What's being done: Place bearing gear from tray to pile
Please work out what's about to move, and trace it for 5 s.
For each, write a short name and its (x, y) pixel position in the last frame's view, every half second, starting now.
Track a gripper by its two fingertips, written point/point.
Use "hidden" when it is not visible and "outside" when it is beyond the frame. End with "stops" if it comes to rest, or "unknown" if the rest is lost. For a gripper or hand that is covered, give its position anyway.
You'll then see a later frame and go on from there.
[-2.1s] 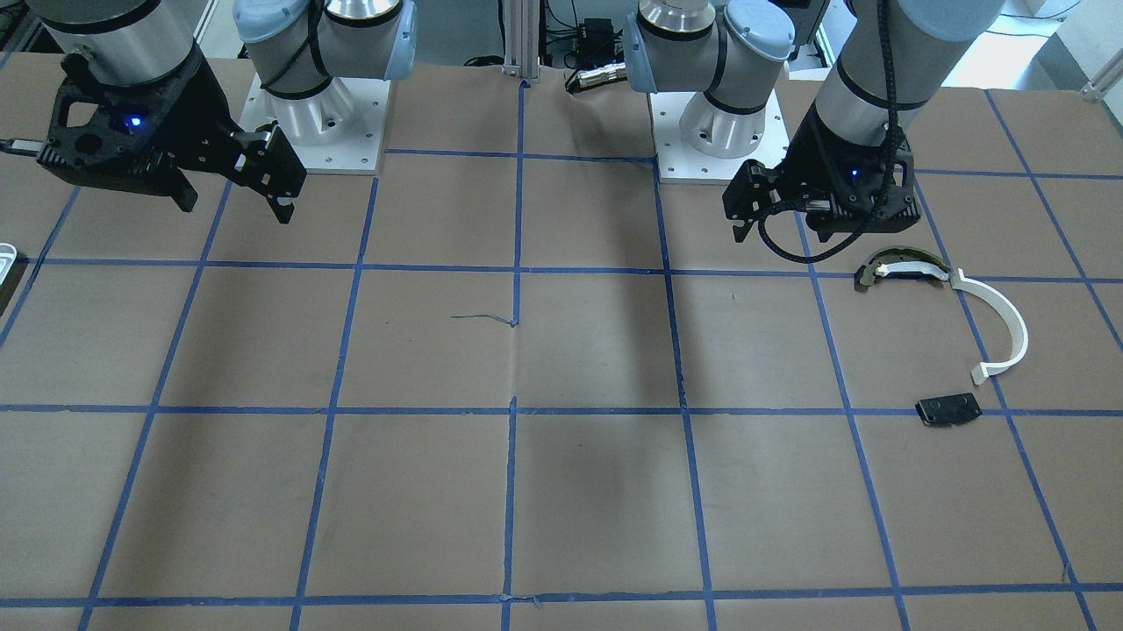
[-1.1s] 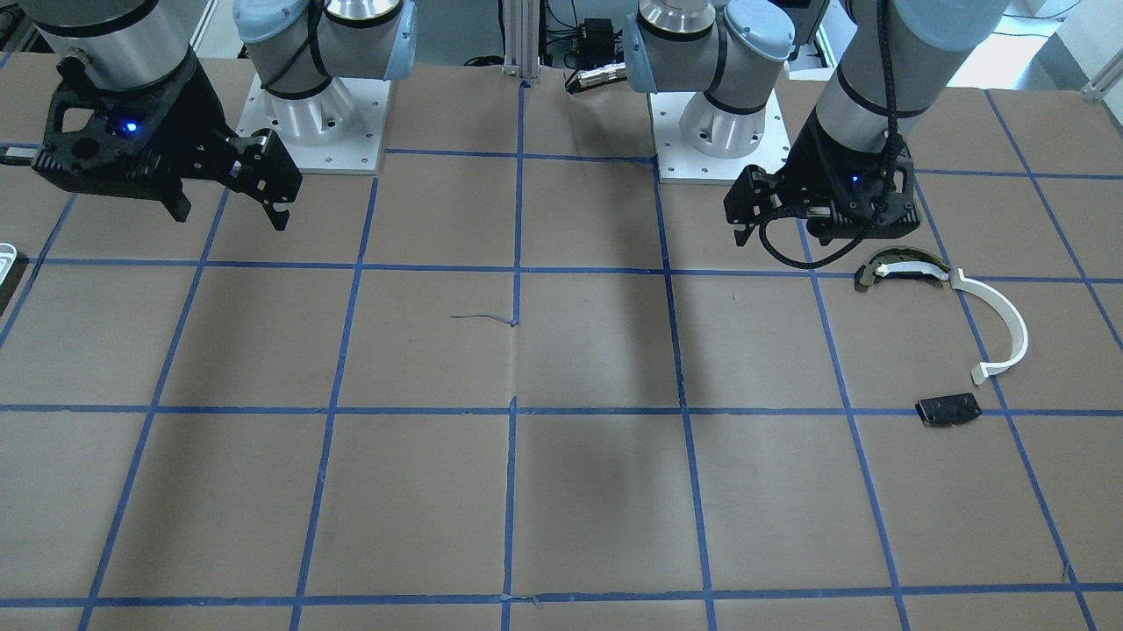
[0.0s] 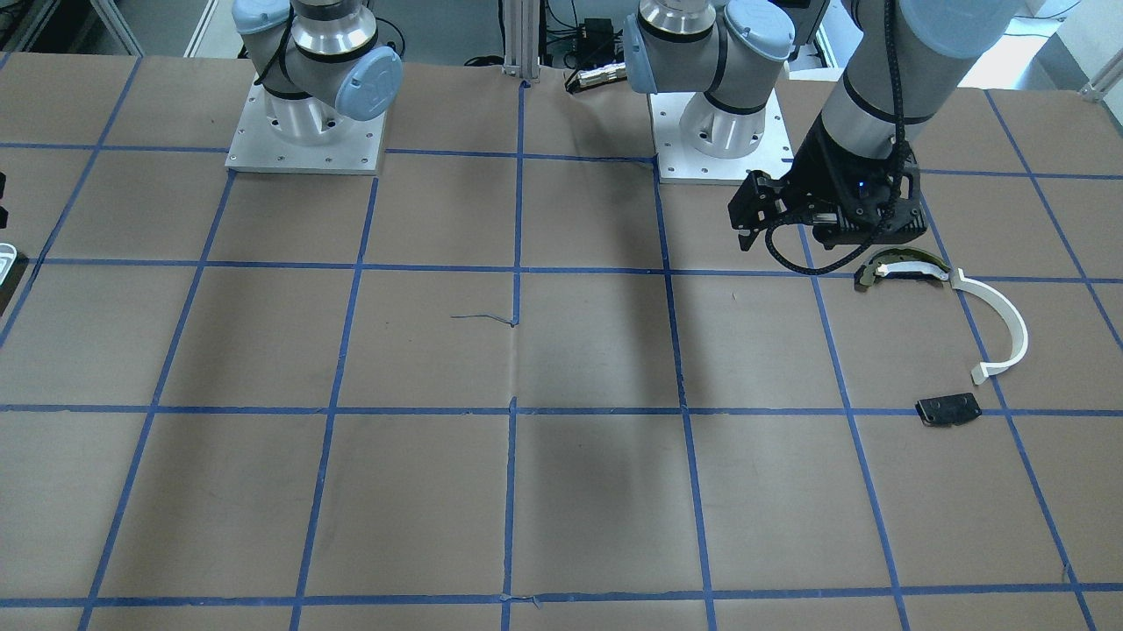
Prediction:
robot's right gripper: outside outside outside outside outside outside outside outside outside (178, 228)/(157, 226) (346, 275)/(326, 272)

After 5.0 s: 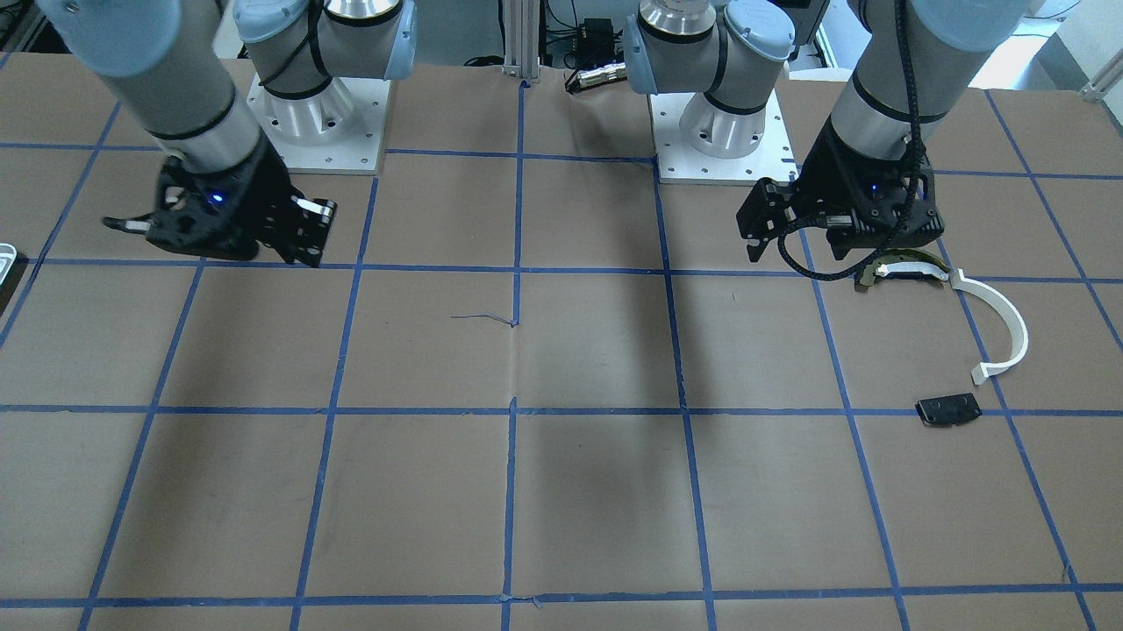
robot's left gripper: (830, 254)/(753, 256) (828, 255)/(751, 257) (814, 259)/(739, 259) (803, 275)/(730, 275) (759, 317)/(689, 313) (659, 371)/(591, 359) (582, 396)/(521, 377) (562, 409)/(504, 390) (555, 412)/(508, 395) (549, 413)/(513, 400) (543, 414)/(518, 405)
robot's right gripper: (336, 270)/(315, 268) (477, 338)/(458, 337) (529, 372)/(512, 373) (537, 377)/(499, 380) (474, 352)/(398, 362) (321, 298)/(233, 300) (195, 266)/(96, 259) (124, 255)/(18, 250) (15, 240)/outside outside outside

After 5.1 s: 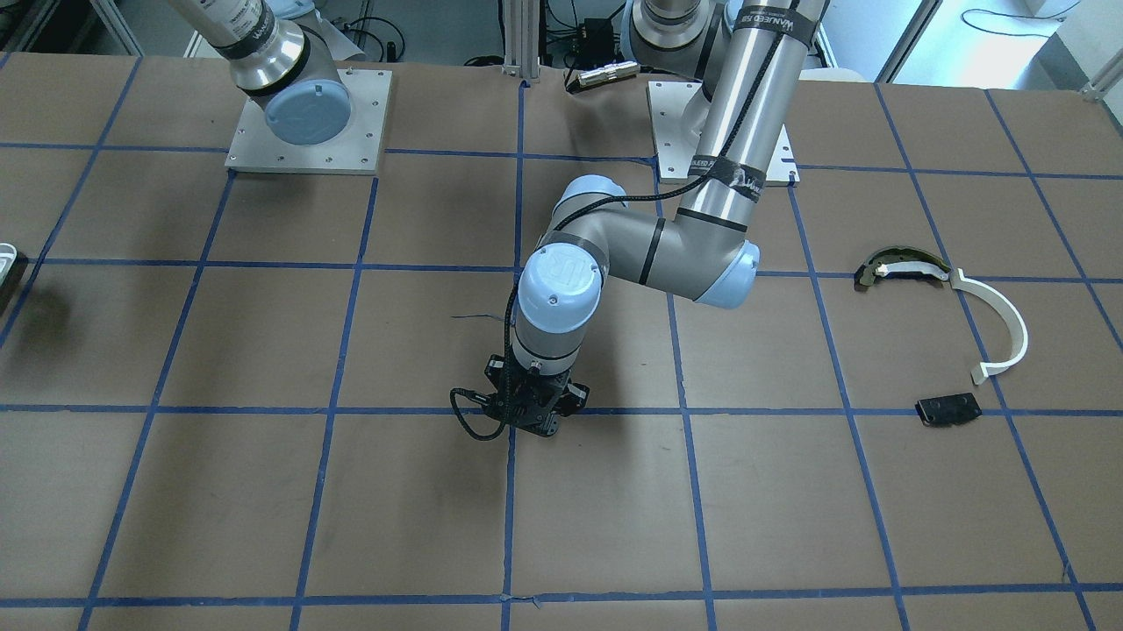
robot's left gripper: (540, 413)/(521, 406) (551, 418)/(534, 413) (684, 444)/(667, 439) (850, 418)/(833, 415) (964, 381)/(947, 378) (976, 356)/(961, 353) (956, 351)/(942, 348) (955, 350)/(940, 347) (959, 345)/(938, 342) (979, 345)/(924, 339) (954, 365)/(891, 360)
robot's right gripper: outside outside outside outside outside outside outside outside (144, 299)/(122, 300) (324, 343)/(306, 341) (459, 396)/(441, 394)

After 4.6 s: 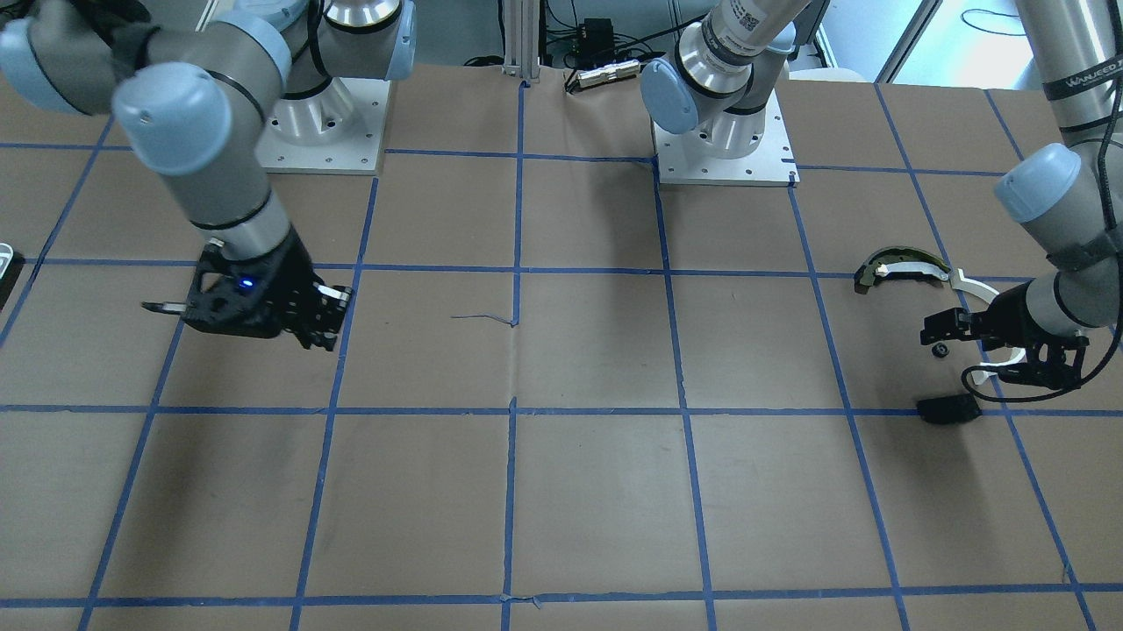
robot's left gripper: (978, 347)/(922, 341) (949, 367)/(885, 361) (883, 382)/(815, 376) (778, 397)/(708, 391) (724, 395)/(655, 391) (629, 412)/(563, 406) (558, 422)/(494, 413) (520, 422)/(457, 408) (507, 421)/(448, 407) (498, 427)/(448, 415) (483, 425)/(460, 420)
robot's right gripper: (342, 349)/(324, 348) (467, 400)/(449, 398) (514, 405)/(491, 402) (494, 403)/(441, 395) (369, 342)/(295, 338) (310, 260)/(219, 255) (275, 238)/(176, 228) (286, 241)/(188, 234) stops

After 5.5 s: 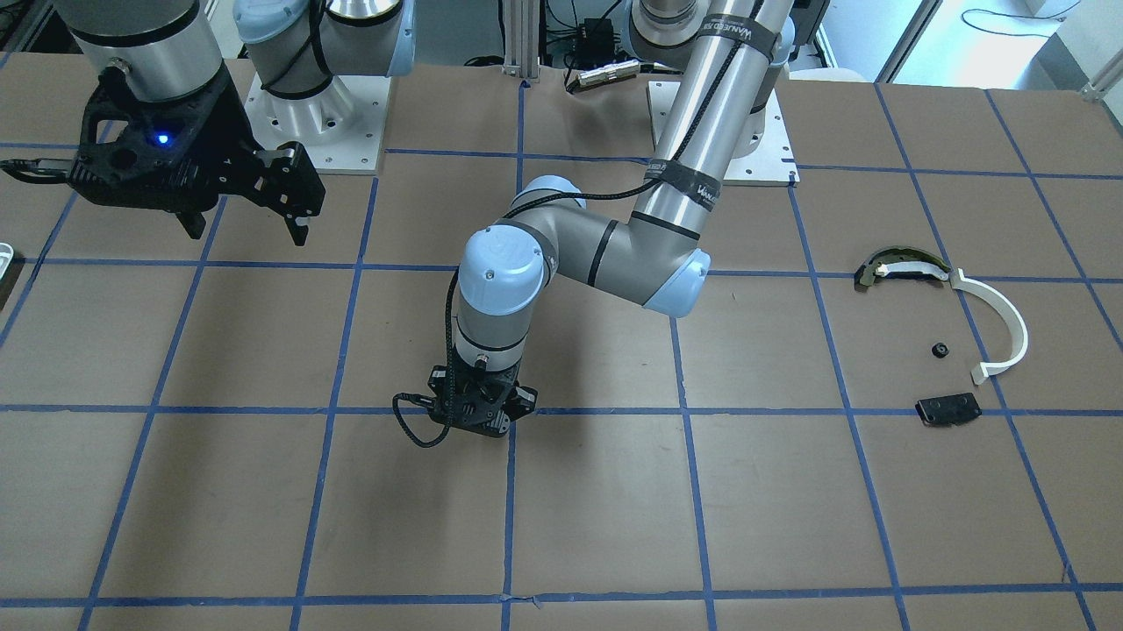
robot's left gripper: (492, 429)/(475, 425) (638, 451)/(621, 448) (807, 424)/(790, 420) (921, 383)/(906, 378) (946, 351)/(933, 347) (939, 345)/(926, 341) (938, 345)/(926, 341) (951, 344)/(926, 336) (992, 349)/(935, 341) (1010, 330)/(941, 333) (913, 287)/(831, 289)
robot's right gripper: (296, 239)/(202, 233) (297, 240)/(202, 233) (298, 251)/(203, 245) (303, 261)/(209, 256) stops

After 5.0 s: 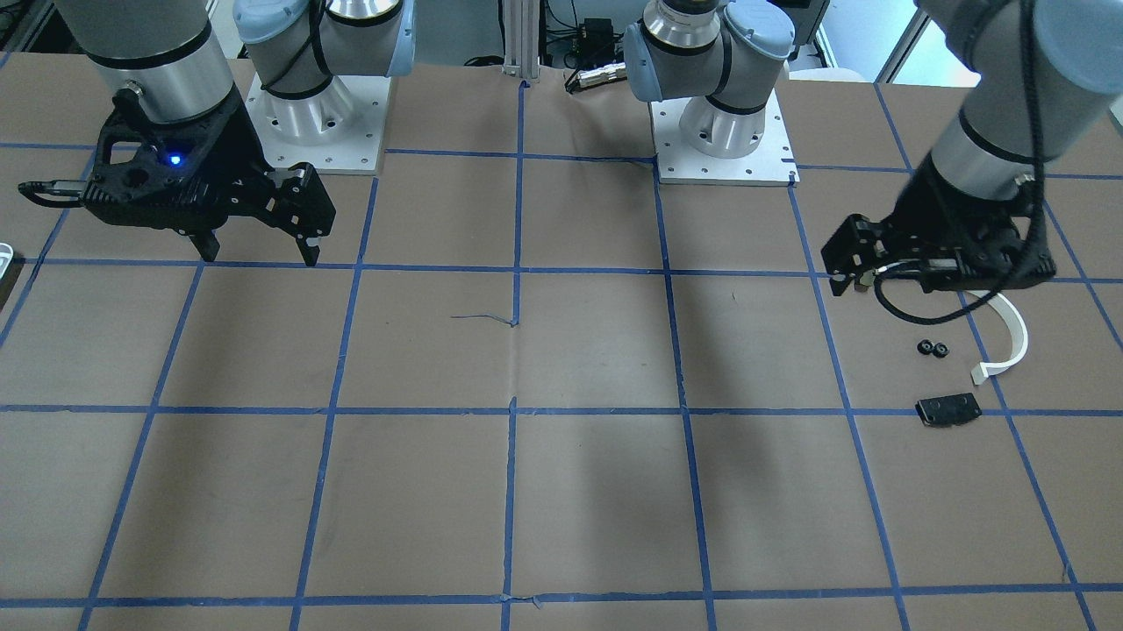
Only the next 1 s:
robot's left gripper: (922, 290)/(840, 293) (830, 256)/(749, 255) (809, 246)/(730, 242)

